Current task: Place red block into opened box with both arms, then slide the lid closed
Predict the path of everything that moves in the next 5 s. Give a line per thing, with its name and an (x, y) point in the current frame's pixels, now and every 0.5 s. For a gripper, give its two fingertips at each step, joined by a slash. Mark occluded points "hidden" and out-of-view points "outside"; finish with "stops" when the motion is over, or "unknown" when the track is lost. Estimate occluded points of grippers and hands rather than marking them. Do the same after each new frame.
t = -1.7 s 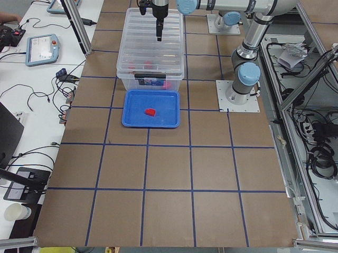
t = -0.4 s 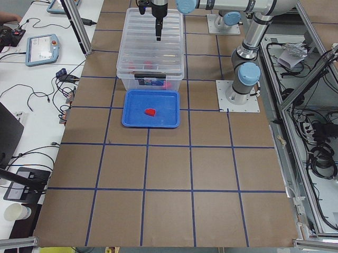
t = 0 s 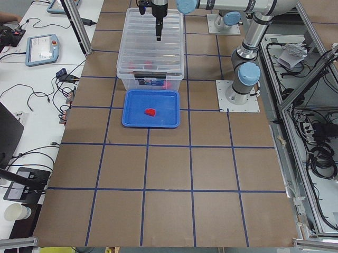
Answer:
clear plastic lid: (153, 40) (153, 36) (153, 33) (154, 29) (154, 25) (155, 21) stops
red block: (151, 112) (151, 112) (151, 112) (151, 112) (151, 112) (151, 112) (148, 109) (144, 104) (141, 96) (141, 78) (142, 60)
black two-finger gripper: (158, 41)/(158, 37) (158, 43)/(158, 40) (158, 46)/(158, 42) (156, 57)/(156, 53) (151, 80)/(153, 76) (147, 103)/(149, 99) (144, 112)/(147, 107) (143, 107)/(146, 103) (143, 100)/(145, 96) (143, 82)/(145, 78) (143, 64)/(145, 60)

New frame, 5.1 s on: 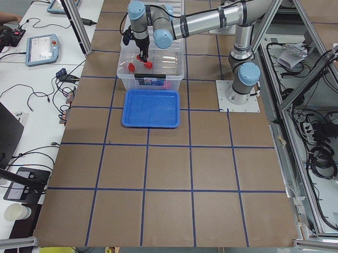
red block: (142, 58) (144, 63) (146, 68) (148, 73) hidden hidden hidden hidden hidden hidden hidden
black two-finger gripper: (143, 62)/(145, 58) (145, 66)/(147, 63) (148, 71)/(149, 67) (150, 75)/(151, 71) (148, 75)/(149, 70) (147, 72)/(147, 67) (148, 55)/(149, 51) (150, 43)/(151, 39) (152, 40)/(153, 36) stops

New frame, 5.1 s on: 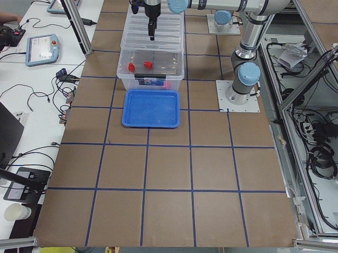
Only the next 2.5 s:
clear plastic lid: (155, 20) (154, 28) (153, 36) (153, 38) stops

